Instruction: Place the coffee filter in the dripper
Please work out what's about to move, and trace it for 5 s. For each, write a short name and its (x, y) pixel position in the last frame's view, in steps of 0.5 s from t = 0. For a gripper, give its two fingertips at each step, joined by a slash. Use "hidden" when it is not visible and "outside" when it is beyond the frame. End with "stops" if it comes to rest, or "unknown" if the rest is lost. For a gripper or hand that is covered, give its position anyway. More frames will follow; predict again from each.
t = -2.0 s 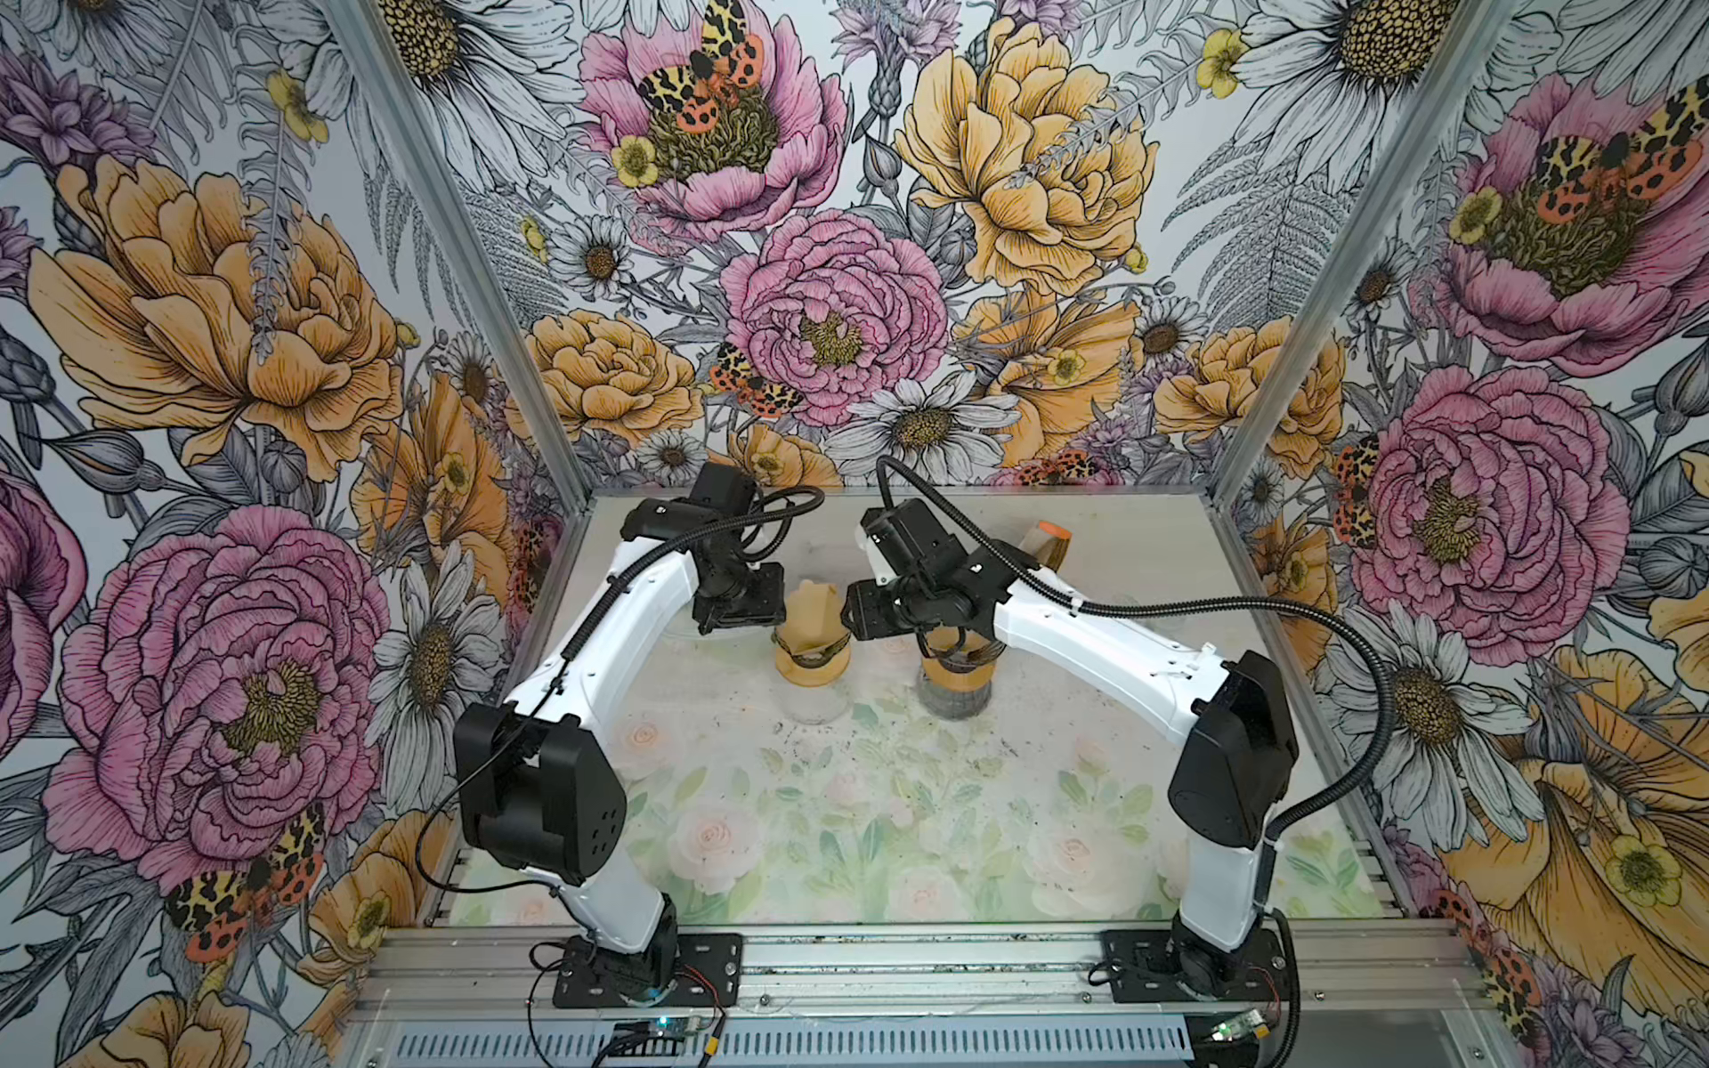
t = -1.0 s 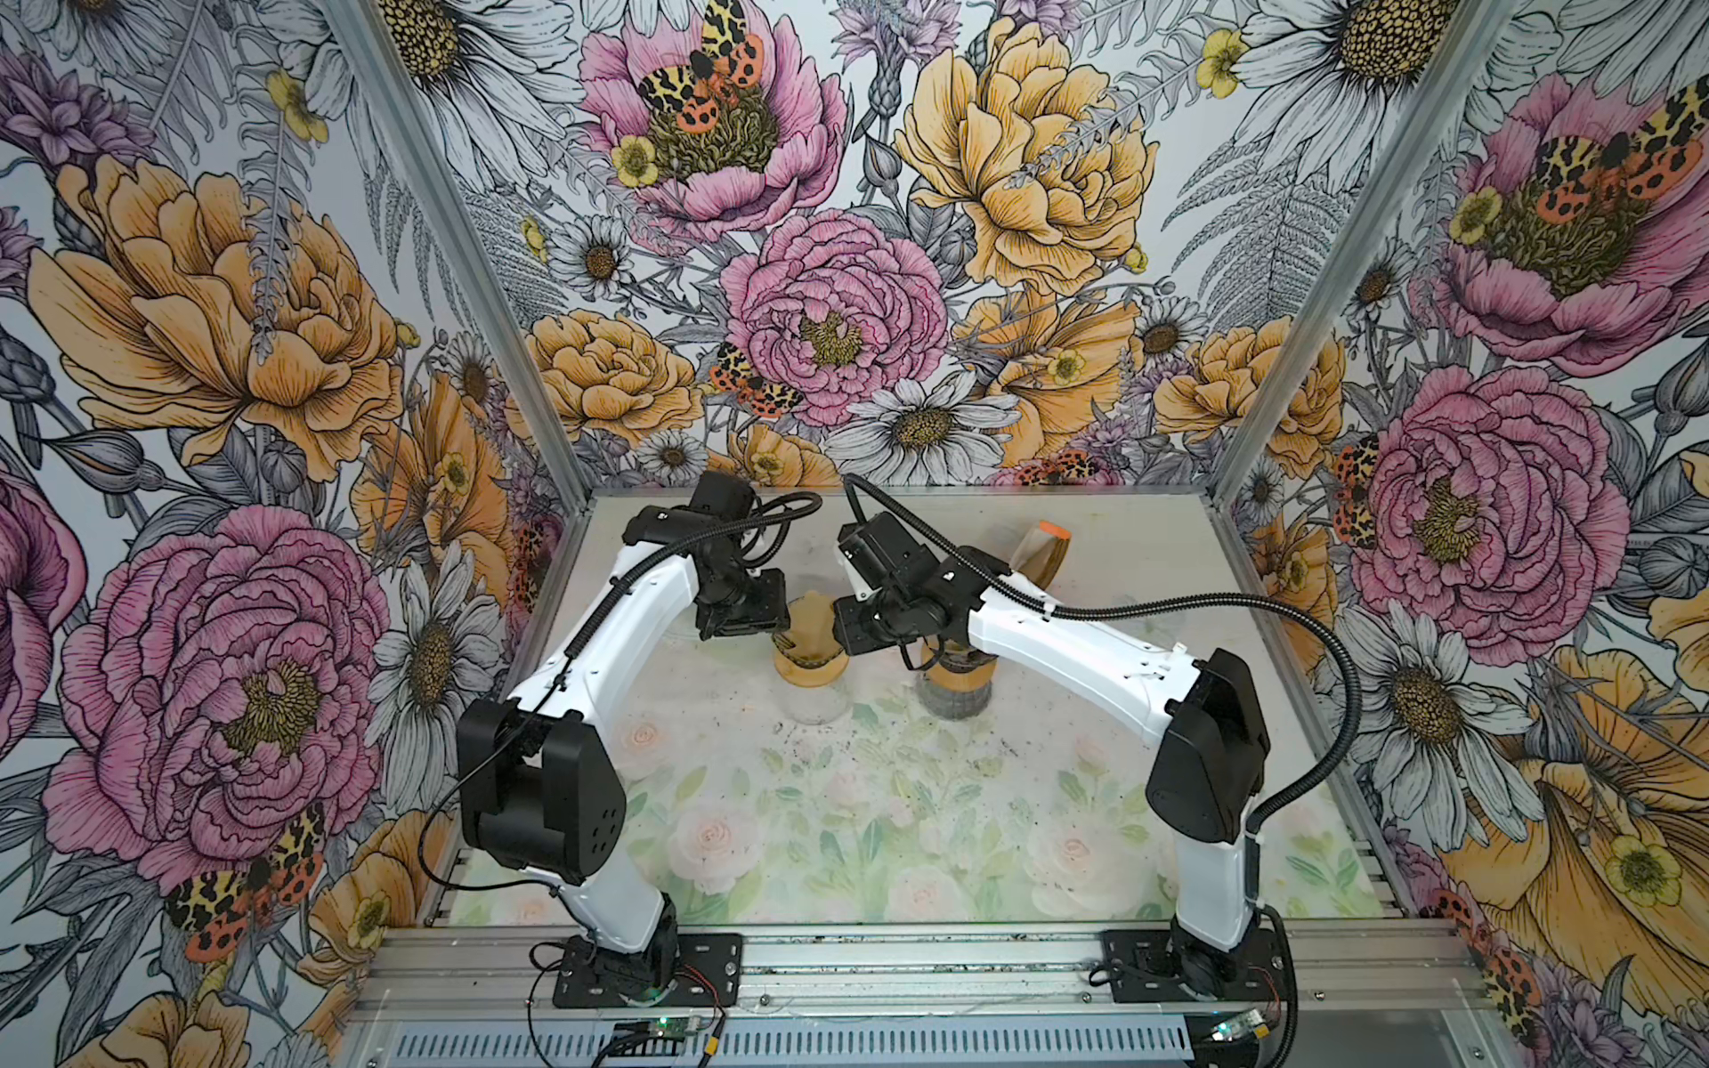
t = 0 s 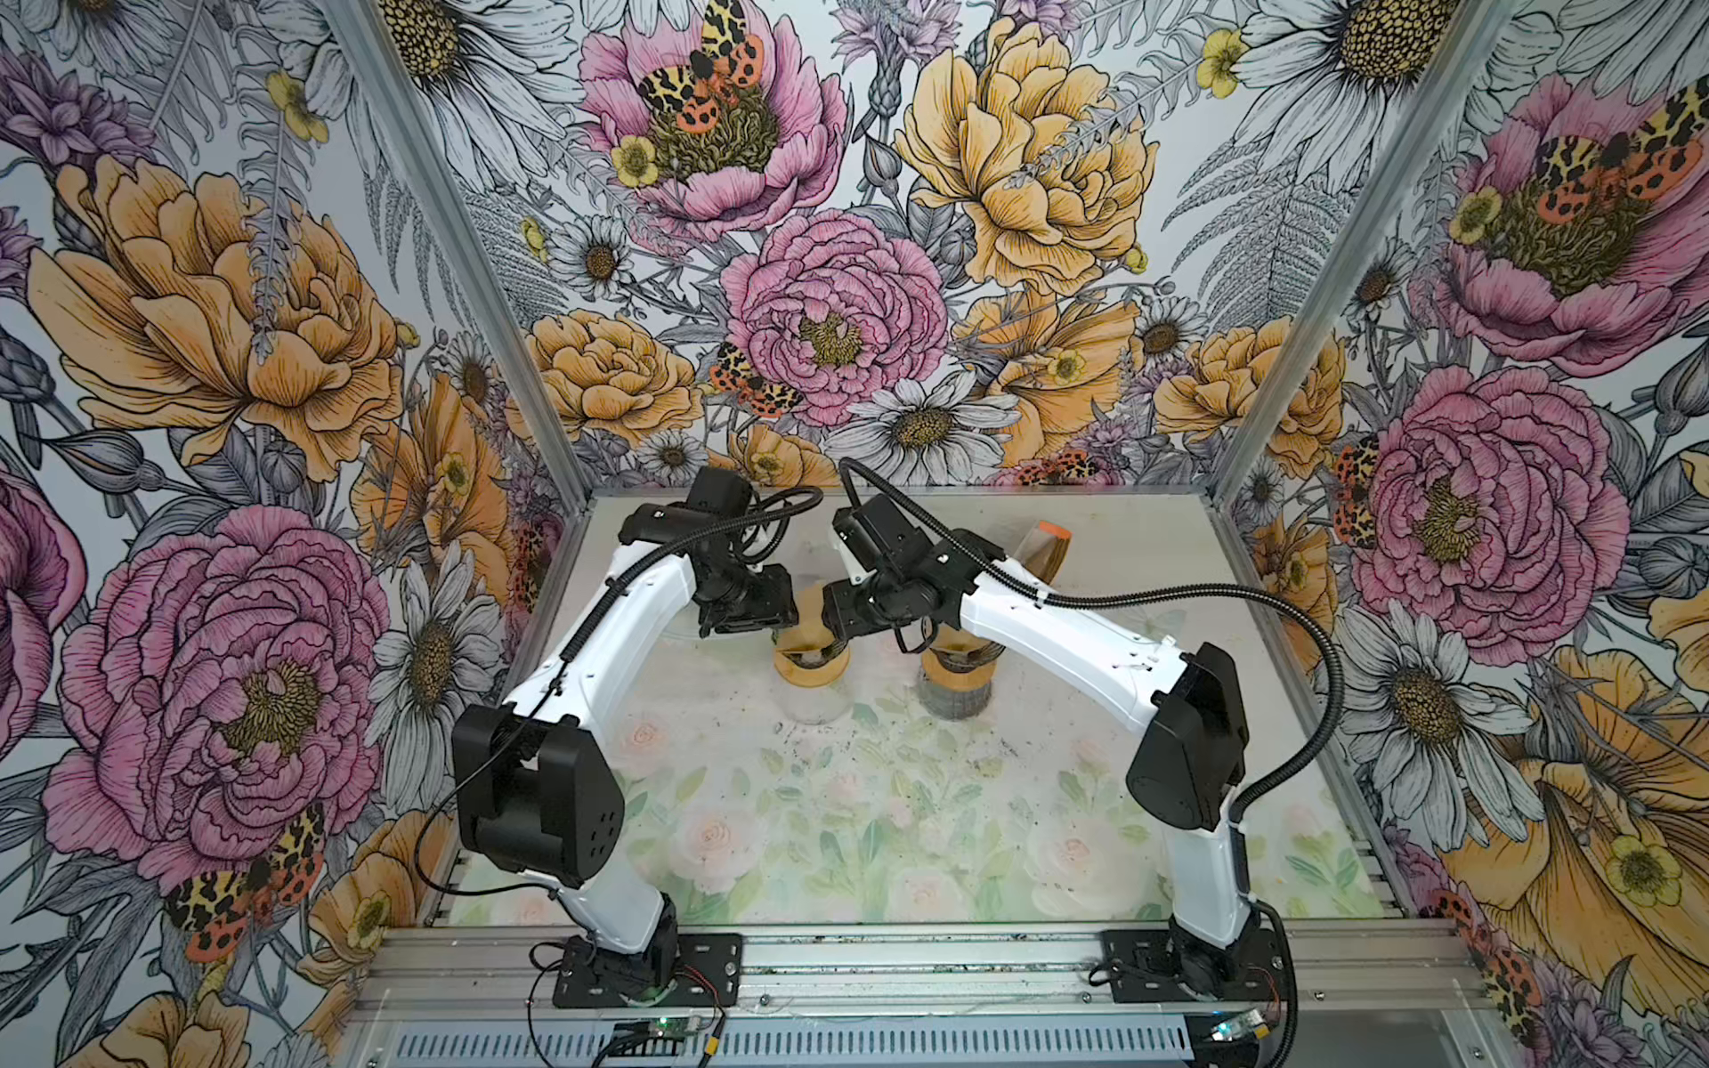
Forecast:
robot's right gripper: (827, 617)/(862, 609) (832, 629)/(866, 620) (835, 626)/(869, 617) (819, 619)/(857, 609) (822, 629)/(863, 618) (826, 641)/(866, 628) (805, 635)/(846, 622) (810, 651)/(852, 637) (818, 629)/(860, 617) stops

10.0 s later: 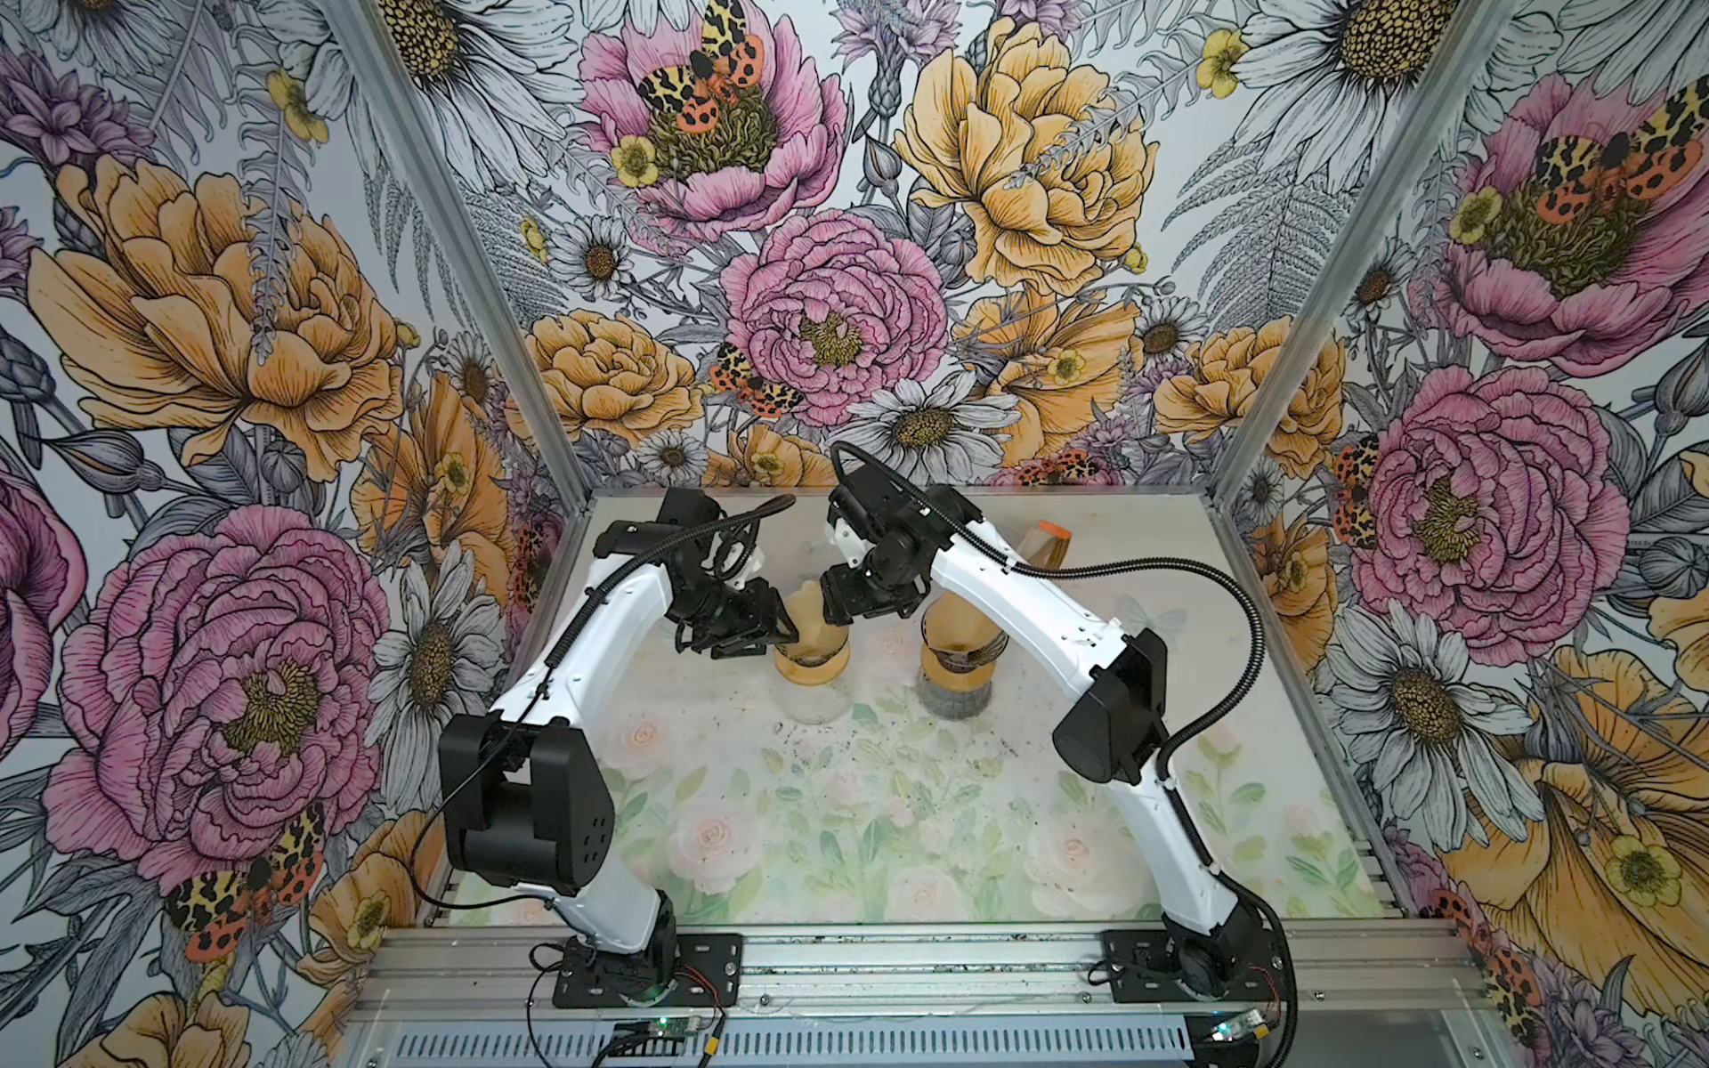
robot's left gripper: (767, 649)/(797, 639) (759, 647)/(789, 637) (766, 628)/(796, 618) (765, 634)/(795, 625) (761, 637)/(792, 628) (758, 643)/(789, 635) (747, 624)/(778, 616) (741, 617)/(775, 612) (761, 615)/(796, 615) (777, 601)/(809, 604) (792, 597)/(822, 603)
robot's right gripper: (828, 618)/(867, 607) (835, 622)/(874, 611) (835, 622)/(874, 611) (827, 620)/(867, 610) (823, 628)/(862, 616) (824, 629)/(863, 616) (819, 603)/(859, 590) (861, 612)/(903, 597) (906, 639)/(969, 625) (921, 636)/(987, 623) (948, 626)/(1016, 617)

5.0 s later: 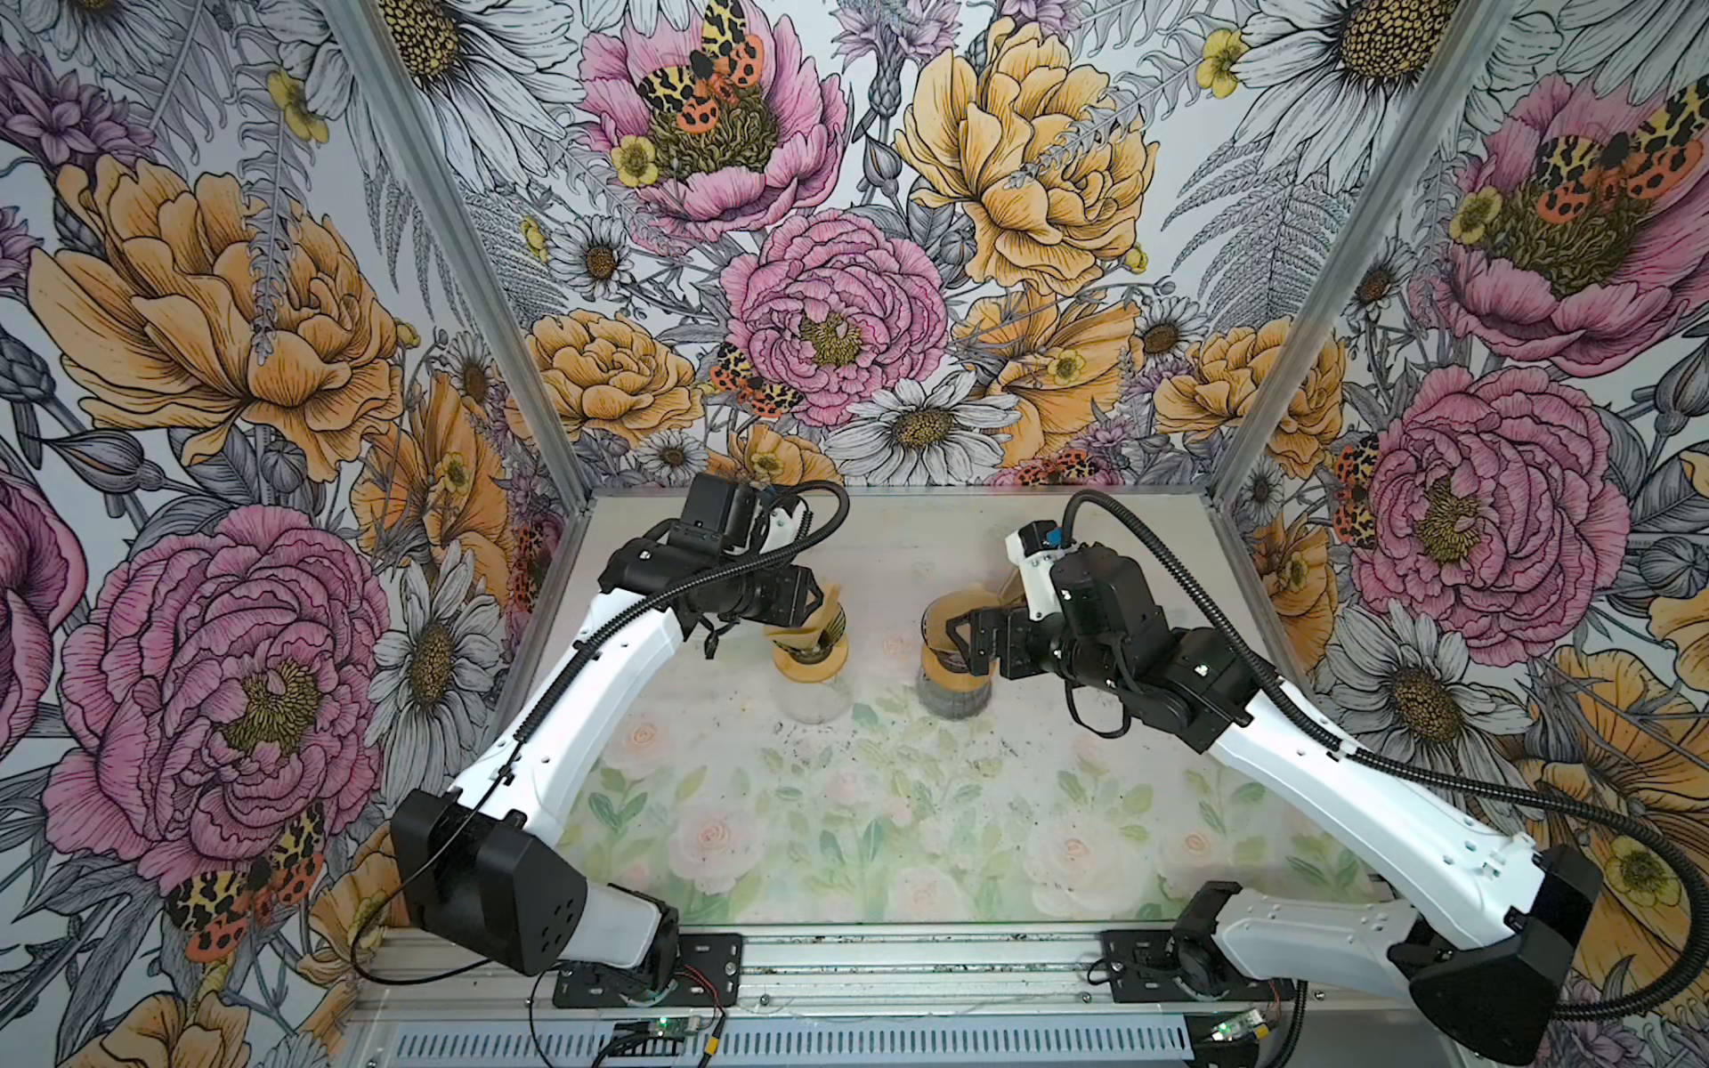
robot's left gripper: (792, 595)/(821, 601) (800, 600)/(825, 606) (798, 610)/(820, 617) (799, 619)/(825, 628) stops

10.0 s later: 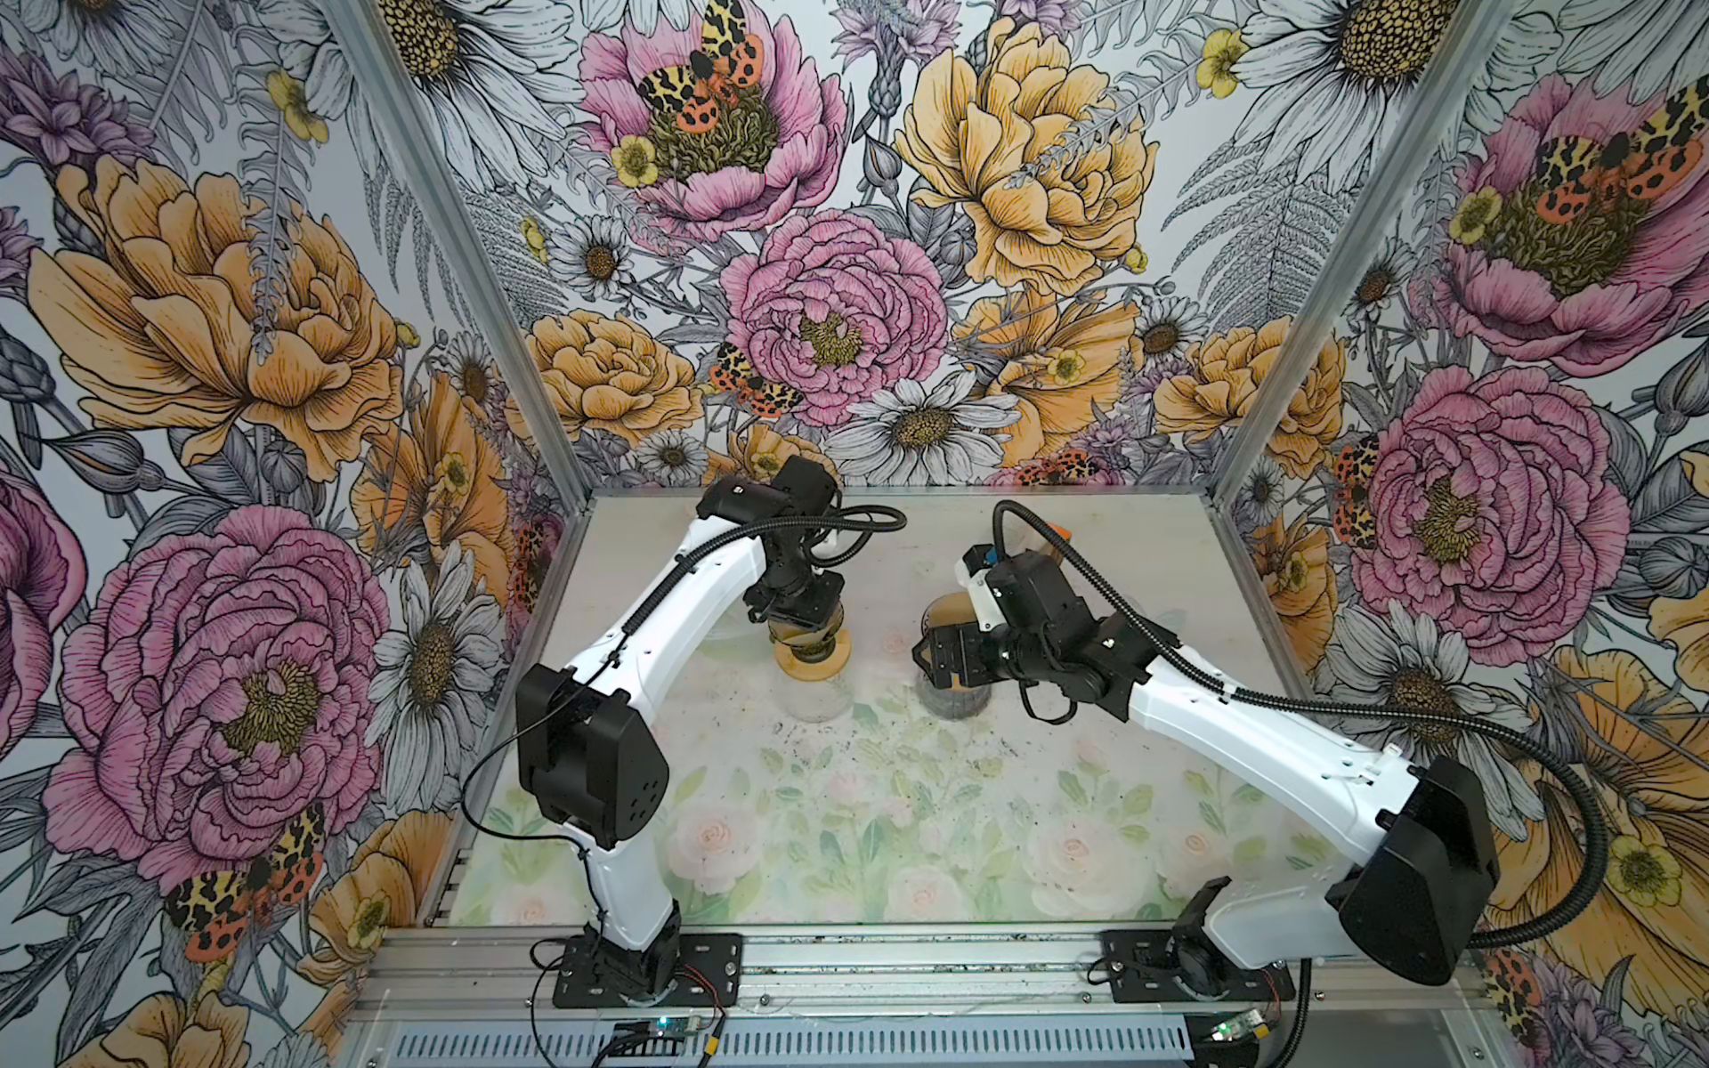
robot's left gripper: (805, 621)/(823, 627) (808, 622)/(827, 628) (810, 622)/(831, 628) (802, 617)/(829, 624) (769, 605)/(835, 611) (783, 612)/(852, 618) (726, 572)/(797, 566) (670, 574)/(741, 558) (637, 633)/(707, 614) (639, 639)/(709, 628) (628, 633)/(695, 621)
robot's right gripper: (916, 653)/(978, 643) (916, 653)/(978, 643) (916, 654)/(978, 645) (917, 654)/(978, 644) (926, 642)/(989, 630) (933, 632)/(999, 617) (980, 598)/(1054, 588) (1008, 602)/(1086, 595) (1034, 625)/(1112, 621) (1063, 637)/(1140, 639) (1086, 636)/(1161, 645)

